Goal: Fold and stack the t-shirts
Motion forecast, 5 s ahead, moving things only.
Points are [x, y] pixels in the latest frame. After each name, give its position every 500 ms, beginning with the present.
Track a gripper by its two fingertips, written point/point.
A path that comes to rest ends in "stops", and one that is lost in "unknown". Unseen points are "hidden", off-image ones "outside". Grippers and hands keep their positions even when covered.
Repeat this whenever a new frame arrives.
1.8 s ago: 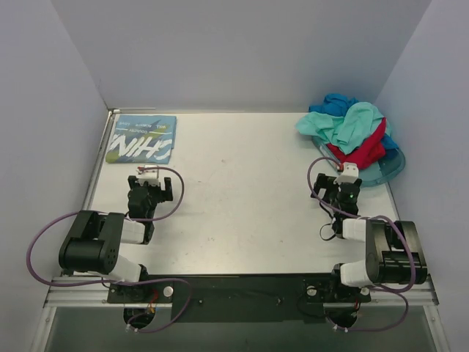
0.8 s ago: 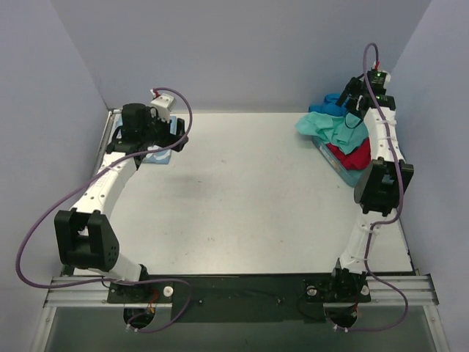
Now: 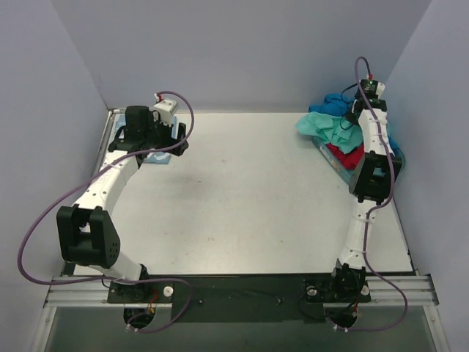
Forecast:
teal t-shirt: [344, 128] [328, 97] [257, 121] [226, 192] [227, 193] [249, 167] [269, 128] [248, 188] [237, 214] [236, 214] [240, 196]
robot's left gripper: [168, 137]/[188, 144] [172, 135]/[191, 143] [166, 119]/[185, 130] [182, 155]/[192, 170] [186, 169]/[191, 184] [192, 171]/[192, 171] [185, 106]/[185, 106] [187, 217]/[186, 224] [199, 180]/[199, 191] [194, 185]/[194, 194] [185, 191]/[185, 191]
robot's right gripper: [353, 121]/[355, 122] [356, 44]/[359, 45] [285, 30]/[288, 28] [263, 149]/[264, 149] [274, 165]/[276, 166] [288, 112]/[290, 112] [343, 82]/[346, 81] [290, 173]/[292, 173] [290, 240]/[292, 241] [295, 229]/[297, 230] [295, 225]/[297, 226]

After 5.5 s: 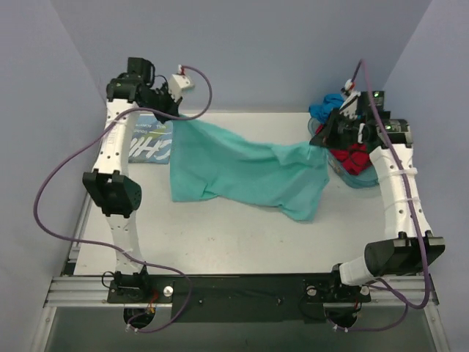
teal t-shirt: [245, 169] [252, 167] [253, 179] [252, 190] [247, 185] [244, 181] [244, 181] [244, 181] [244, 182] [242, 184] [242, 189]
robot's left gripper: [179, 118]/[179, 118] [144, 55]/[144, 55] [115, 48]/[115, 48] [161, 124]/[161, 124] [175, 140]/[175, 140] [170, 120]/[180, 126] [174, 149]/[179, 157] [168, 219]/[169, 229] [187, 196]/[187, 207] [270, 192]/[271, 206] [261, 196]/[263, 208]
robot's right gripper: [310, 143]/[312, 144] [351, 84]/[353, 84] [370, 99]/[374, 98] [300, 111]/[301, 112] [288, 130]/[290, 132] [283, 115]/[296, 125] [295, 155]/[319, 163] [305, 240]/[319, 247] [301, 241]/[304, 242] [294, 252]/[296, 253] [298, 260]/[300, 261]

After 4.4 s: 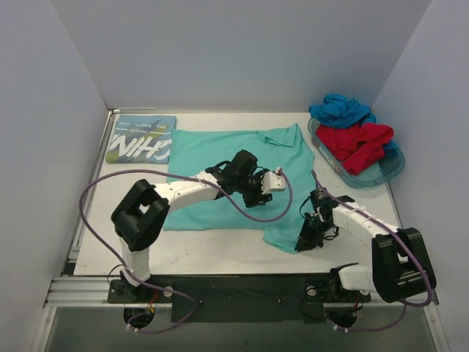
teal t-shirt: [243, 183] [242, 189] [243, 189] [244, 188] [245, 188] [245, 187] [245, 187] [246, 184] [246, 180] [245, 174] [245, 169]
robot's left gripper: [264, 190]/[265, 203] [262, 195]/[265, 208] [198, 188]/[199, 200] [164, 232]/[164, 244] [166, 234]/[166, 234] [173, 221]/[173, 223] [173, 228]/[172, 246] [170, 228]/[170, 228] [175, 192]/[175, 192] [175, 181]/[175, 181] [174, 176]/[174, 176]
robot's right gripper: [295, 249]/[297, 250] [298, 262]/[300, 263] [298, 250]/[301, 251] [302, 245]/[304, 246] [303, 242]/[306, 243] [306, 218]/[309, 219] [305, 220]/[307, 221] [307, 219]/[309, 220] [307, 184]/[309, 185] [303, 169]/[305, 169] [302, 160]/[304, 160]

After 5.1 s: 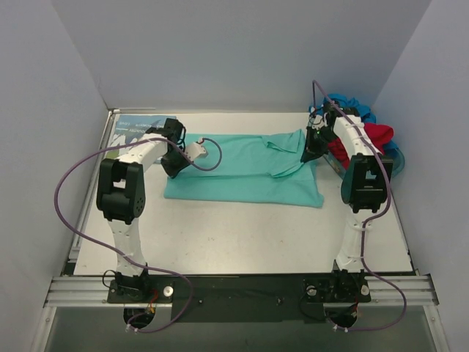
teal t-shirt: [245, 169] [245, 169] [245, 169] [245, 173] [247, 198] [242, 208] [240, 212] [240, 213] [240, 213] [240, 214] [240, 224]
robot's left gripper: [174, 177]/[174, 177] [168, 159]/[174, 166] [167, 186]/[169, 195] [170, 194]/[170, 194] [169, 225]/[169, 225] [157, 235]/[156, 237] [155, 193]/[159, 207] [160, 173]/[164, 181] [161, 172]/[166, 181] [166, 178]/[166, 178] [156, 193]/[156, 193]
robot's right gripper: [301, 161]/[303, 161] [296, 152]/[308, 155] [306, 194]/[323, 200] [310, 203]/[313, 204] [316, 229]/[318, 230] [323, 240]/[326, 242] [316, 198]/[326, 201] [291, 179]/[297, 181] [289, 180]/[291, 181] [284, 175]/[286, 176] [306, 208]/[308, 209]

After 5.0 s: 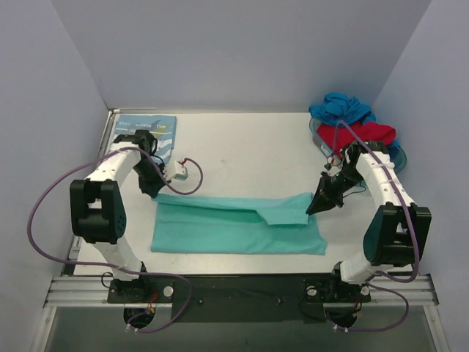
teal t-shirt: [240, 225] [240, 226] [240, 226] [240, 226] [240, 226] [240, 226] [240, 226] [236, 216] [235, 206] [234, 205] [237, 202]
robot's left gripper: [155, 196]/[155, 196] [157, 204]/[157, 204] [157, 207]/[157, 207] [156, 207]/[156, 212] [204, 183]/[204, 189] [258, 207]/[255, 212] [208, 188]/[209, 193] [177, 198]/[178, 203] [171, 205]/[172, 211] [168, 205]/[169, 209] [175, 226]/[175, 230]
robot's right gripper: [306, 212]/[308, 214] [306, 227]/[308, 229] [306, 232]/[308, 234] [305, 231]/[308, 233] [304, 230]/[306, 231] [303, 233]/[311, 238] [306, 204]/[319, 209] [290, 172]/[292, 173] [269, 147]/[277, 149] [290, 158]/[296, 159] [291, 164]/[293, 164]

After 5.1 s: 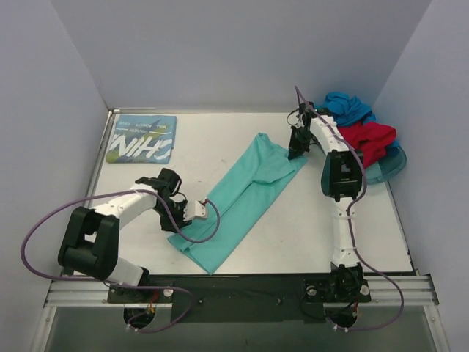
teal t-shirt: [237, 202] [237, 200] [238, 196] [242, 183] [243, 182] [244, 180] [247, 181] [247, 181] [248, 181] [247, 183] [245, 192]
robot's left gripper: [178, 227]/[178, 232] [178, 220]/[179, 225] [180, 219]/[180, 224] [194, 212]/[195, 219] [210, 221]/[210, 221] [227, 237]/[227, 237] [234, 241]/[234, 242] [225, 228]/[218, 242] [218, 234]/[209, 249] [217, 238]/[216, 238] [212, 243]/[212, 243]
robot's right gripper: [288, 159]/[290, 159] [287, 146]/[295, 149] [282, 161]/[287, 164] [271, 132]/[275, 136] [270, 128]/[280, 135] [271, 179]/[283, 184] [263, 227]/[274, 231] [258, 246]/[268, 251] [261, 249]/[266, 251] [260, 244]/[265, 246] [267, 257]/[270, 258]

